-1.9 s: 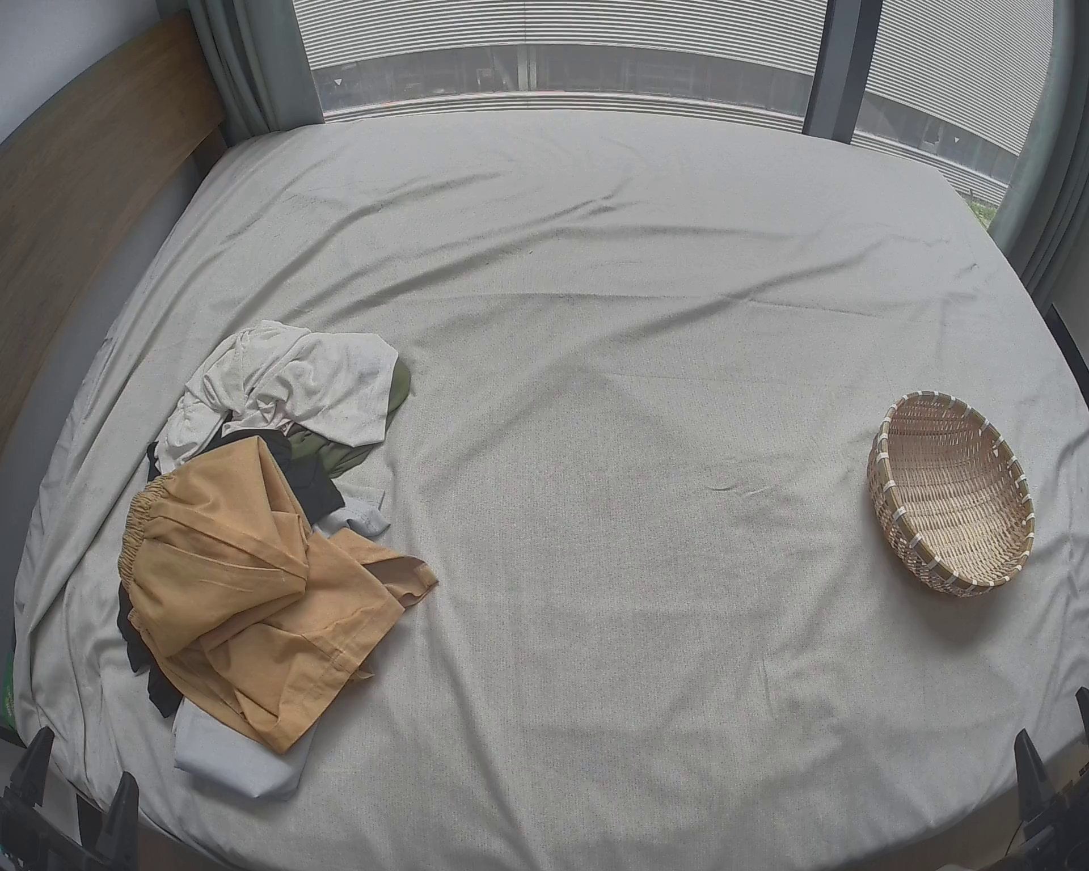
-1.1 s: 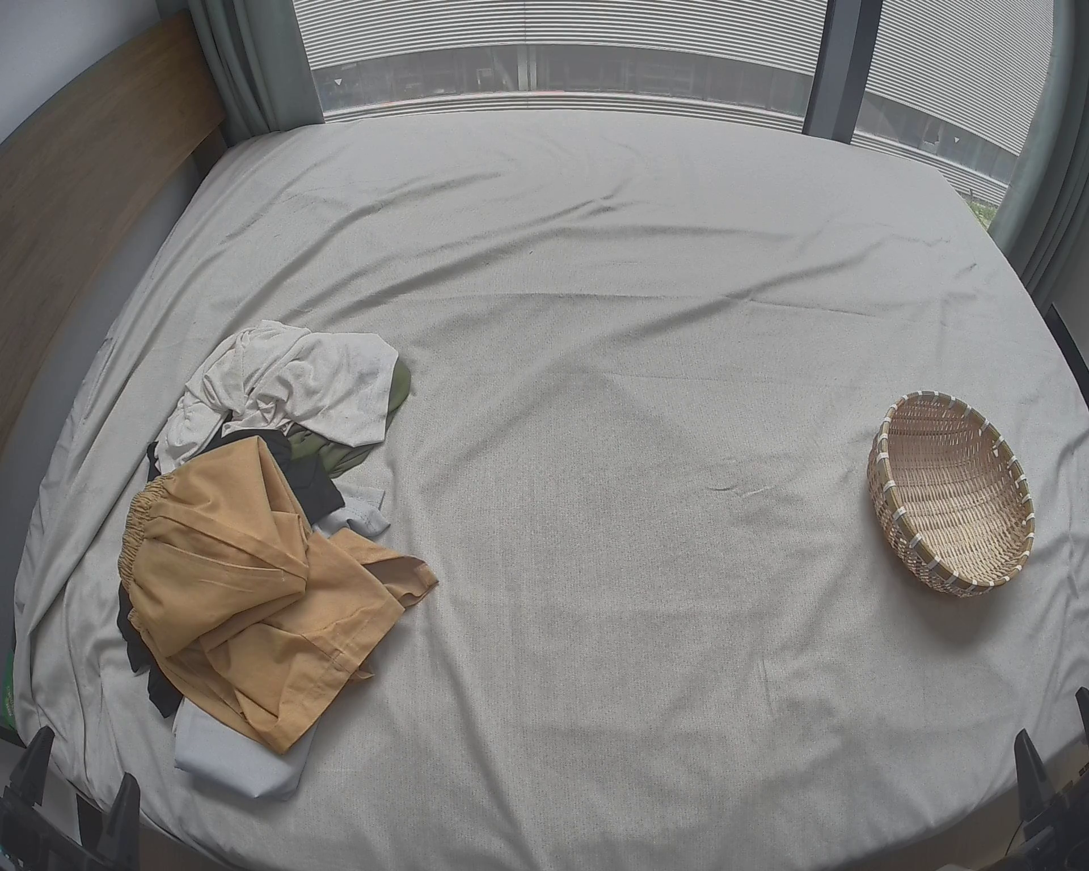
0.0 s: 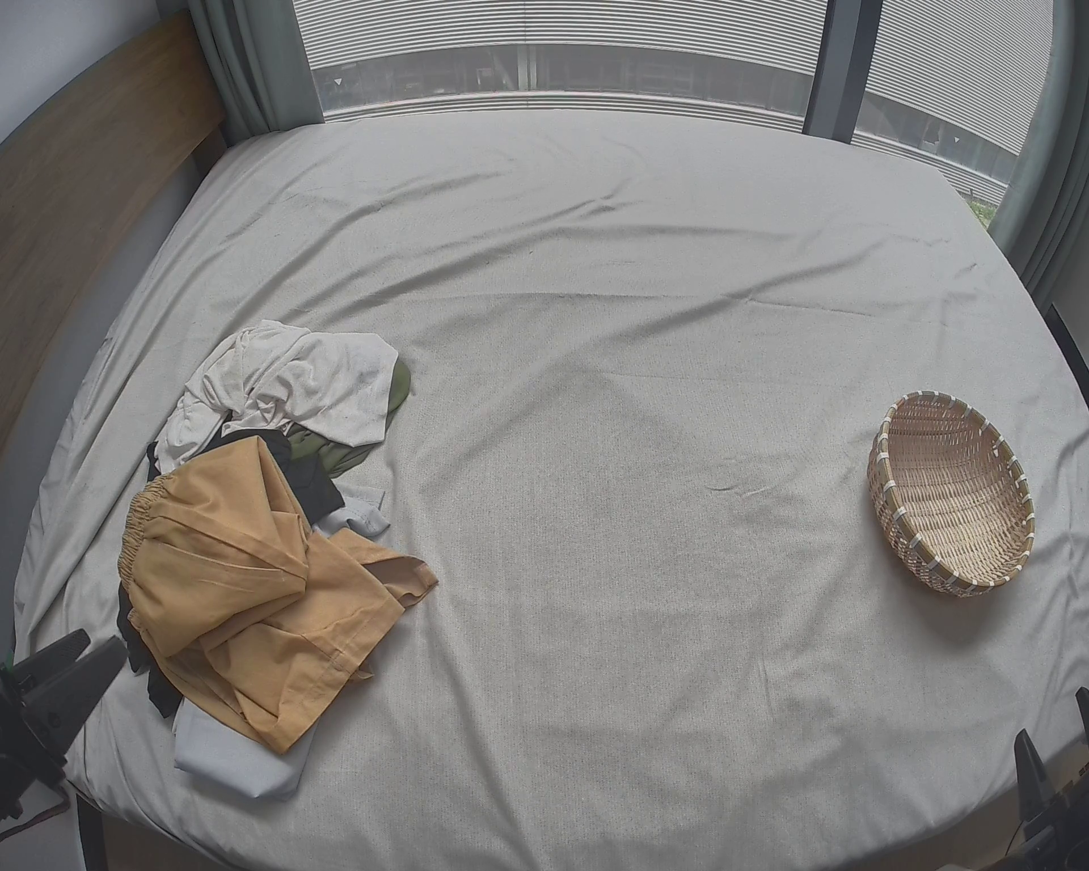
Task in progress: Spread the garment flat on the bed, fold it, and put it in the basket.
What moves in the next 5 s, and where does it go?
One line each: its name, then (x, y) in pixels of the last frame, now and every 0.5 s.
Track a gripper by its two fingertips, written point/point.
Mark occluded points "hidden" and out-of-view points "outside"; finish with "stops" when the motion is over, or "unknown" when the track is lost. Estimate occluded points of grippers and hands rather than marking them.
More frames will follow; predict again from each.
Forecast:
tan drawstring shorts: (260, 592) (260, 592) (260, 592) (260, 592) (260, 592) (260, 592) (260, 592) (262, 592) (265, 587) (277, 585) (294, 595)
robot's left gripper: (88, 632)/(121, 642) (159, 669)/(208, 664) (196, 678)/(249, 659) (222, 712)/(279, 689) (237, 742)/(297, 726) (246, 744)/(306, 730) (260, 735)/(319, 721) (292, 726)/(300, 723) (323, 699)/(327, 698) (366, 678)/(371, 676) (403, 672)/(408, 671)

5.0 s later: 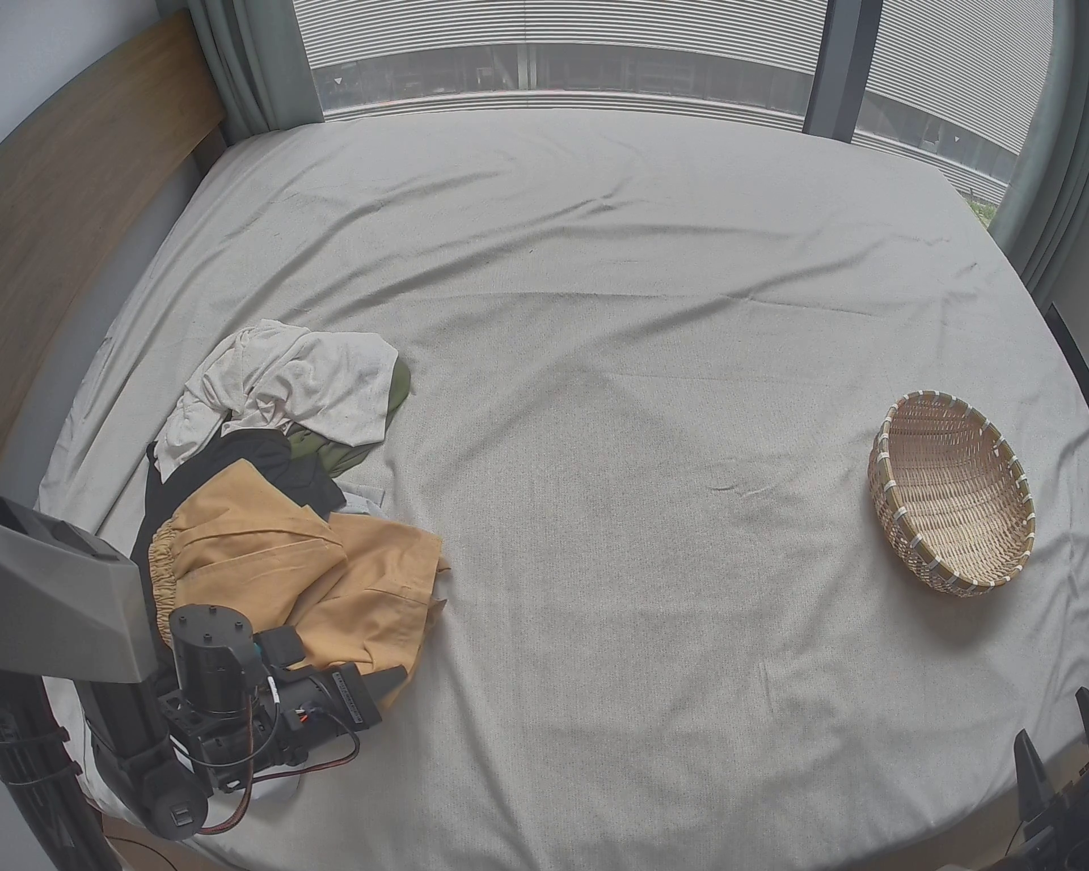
tan drawstring shorts: (294, 595) (353, 618) (412, 641) (463, 654) (498, 665) (509, 672) (509, 681) (511, 691) stops
robot's left gripper: (403, 672)/(408, 671) (470, 665)/(475, 664) (552, 689)/(558, 689) (625, 712)/(631, 712) (654, 723)/(660, 724) (623, 722)/(695, 728) (621, 707)/(707, 715) (603, 707)/(691, 715) (534, 706)/(626, 718) (433, 694)/(516, 702) (361, 672)/(435, 661)
robot's right gripper: (1026, 727)/(1082, 687) (1027, 727)/(1082, 687) (1026, 727)/(1082, 687) (1026, 727)/(1082, 687) (1026, 727)/(1082, 687) (1026, 727)/(1083, 687) (1085, 665)/outside (989, 562)/(1014, 532) (797, 521)/(843, 511) (735, 550)/(788, 540) (727, 563)/(781, 553)

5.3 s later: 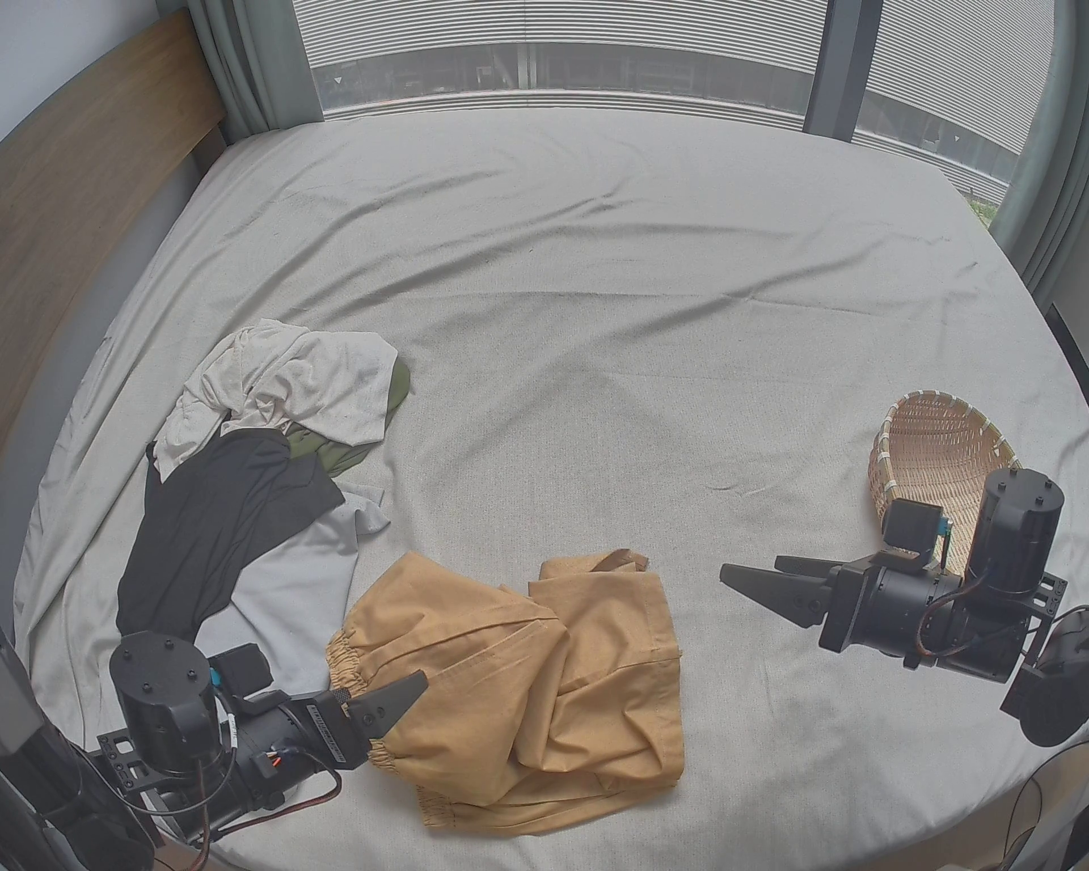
tan drawstring shorts: (511, 691) (511, 691) (511, 691) (511, 691) (516, 691) (521, 689) (526, 686) (522, 678) (515, 671) stops
robot's left gripper: (347, 692)/(421, 680) (321, 706)/(393, 691) (341, 696)/(411, 676) (378, 680)/(442, 649) (392, 676)/(455, 648) (419, 653)/(427, 649) (420, 592)/(424, 590) (390, 575)/(393, 573) (368, 553)/(370, 552) (344, 543)/(347, 542) (361, 555)/(364, 554)
robot's right gripper: (727, 565)/(780, 555) (726, 565)/(780, 556) (726, 565)/(780, 557) (728, 562)/(782, 555) (729, 559)/(782, 552) (731, 546)/(784, 539) (713, 567)/(768, 558) (696, 572)/(751, 563) (684, 601)/(737, 594) (663, 615)/(712, 613) (640, 645)/(689, 643)

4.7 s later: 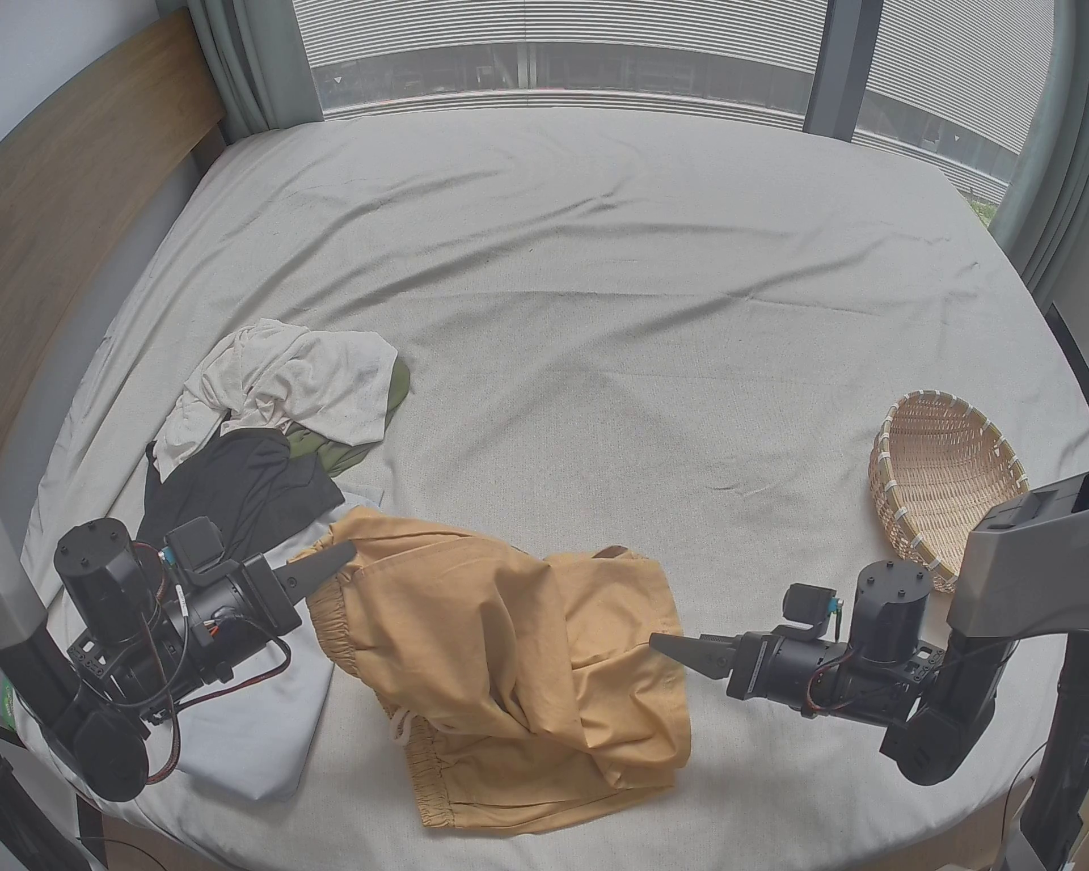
tan drawstring shorts: (507, 669) (508, 671) (511, 672) (512, 672) (512, 672) (514, 672) (514, 672) (522, 656) (555, 621) (589, 606) (611, 594)
robot's left gripper: (349, 550)/(352, 548) (364, 557)/(367, 556) (365, 560)/(368, 559) (365, 561)/(368, 560) (365, 558)/(368, 557) (368, 562)/(371, 561) (369, 559)/(371, 558) (382, 523)/(385, 522) (408, 497)/(410, 498) (410, 506)/(412, 507) (389, 505)/(392, 505)
robot's right gripper: (653, 635)/(702, 635) (626, 646)/(676, 643) (630, 633)/(677, 628) (631, 642)/(675, 635) (603, 653)/(647, 642) (588, 633)/(633, 624) (603, 634)/(613, 632) (632, 611)/(633, 611) (730, 502)/(731, 502) (808, 445)/(808, 445) (859, 407)/(859, 407)

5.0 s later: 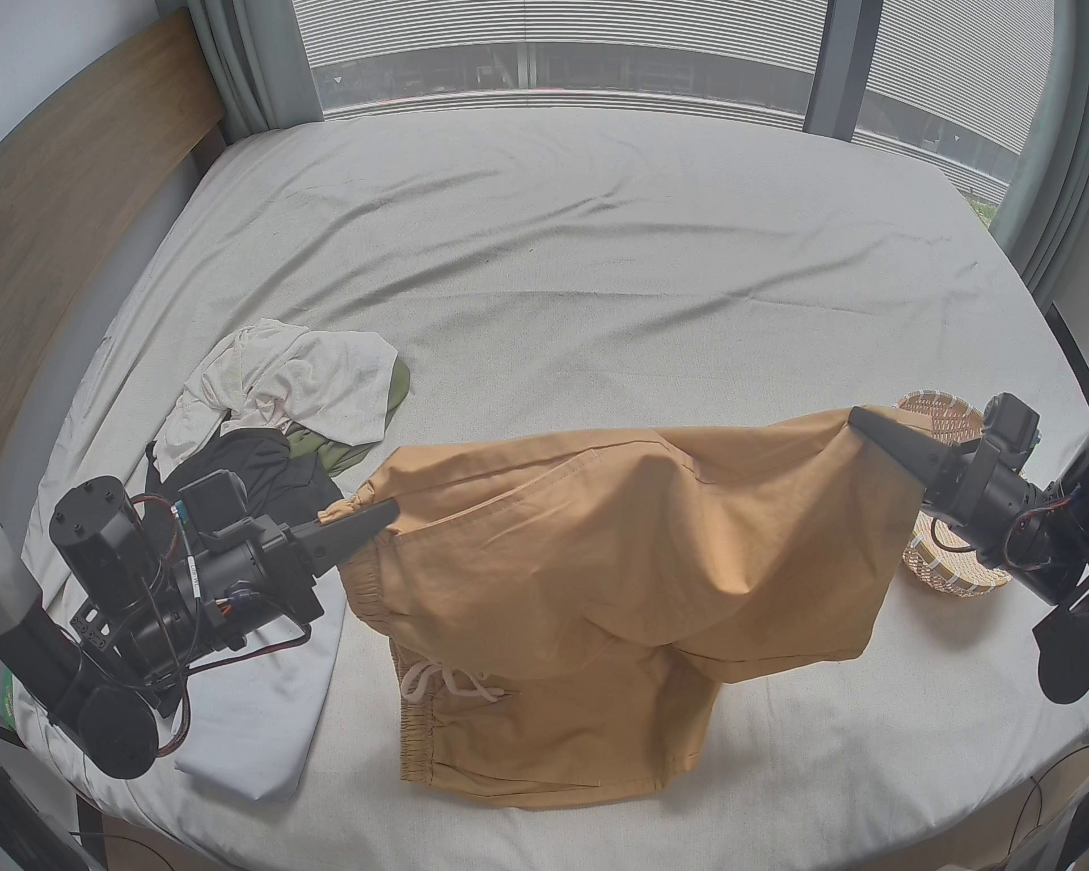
tan drawstring shorts: (611, 594) (609, 585) (604, 575) (597, 560) (592, 536) (590, 530) (589, 534) (593, 519) (584, 506) (575, 502) (565, 512)
robot's left gripper: (389, 505)/(392, 505) (369, 490)/(372, 491) (358, 471)/(360, 471) (333, 434)/(335, 433) (310, 396)/(312, 395) (295, 398)/(297, 398) (331, 414)/(334, 413) (339, 360)/(341, 359) (357, 335)/(360, 334) (372, 327)/(375, 325) (381, 325)/(383, 323)
robot's right gripper: (859, 407)/(859, 407) (865, 406)/(864, 407) (869, 409)/(869, 409) (883, 393)/(882, 394) (909, 357)/(908, 358) (895, 365)/(894, 366) (888, 370)/(888, 371) (875, 342)/(874, 343) (840, 309)/(840, 310) (813, 307)/(813, 309) (800, 306)/(801, 307)

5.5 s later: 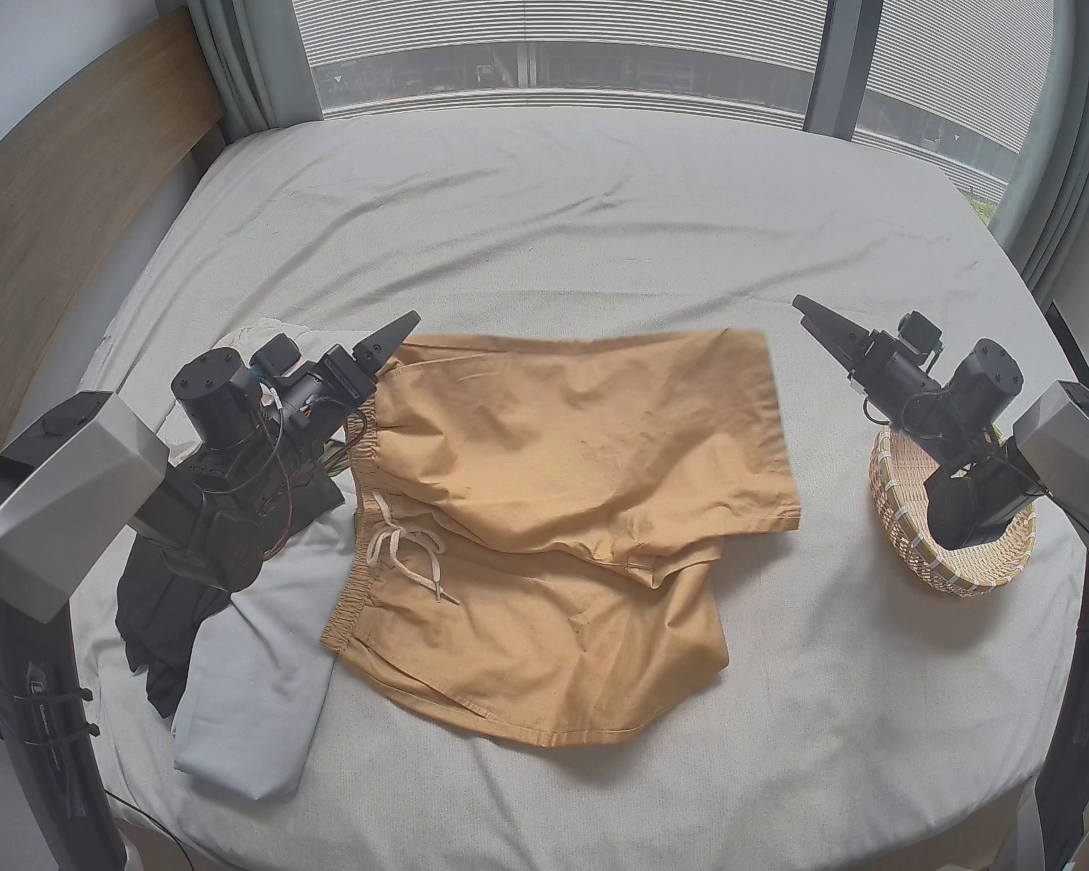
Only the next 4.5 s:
tan drawstring shorts: (555, 524) (550, 539) (550, 544) stops
robot's left gripper: (376, 354)/(414, 319) (358, 369)/(398, 331) (306, 409)/(348, 376) (319, 442)/(357, 417) (331, 449)/(369, 427) (335, 453)/(374, 431) (342, 475)/(388, 466) (347, 504)/(403, 517) (348, 511)/(404, 523) (356, 520)/(412, 534)
robot's right gripper: (800, 301)/(808, 321) (800, 383)/(814, 398) (790, 477)/(813, 477) (740, 575)/(772, 560) (717, 607)/(749, 592) (700, 622)/(733, 606) (704, 623)/(706, 622) (719, 606)/(721, 605) (704, 608)/(706, 606) (672, 611)/(674, 609)

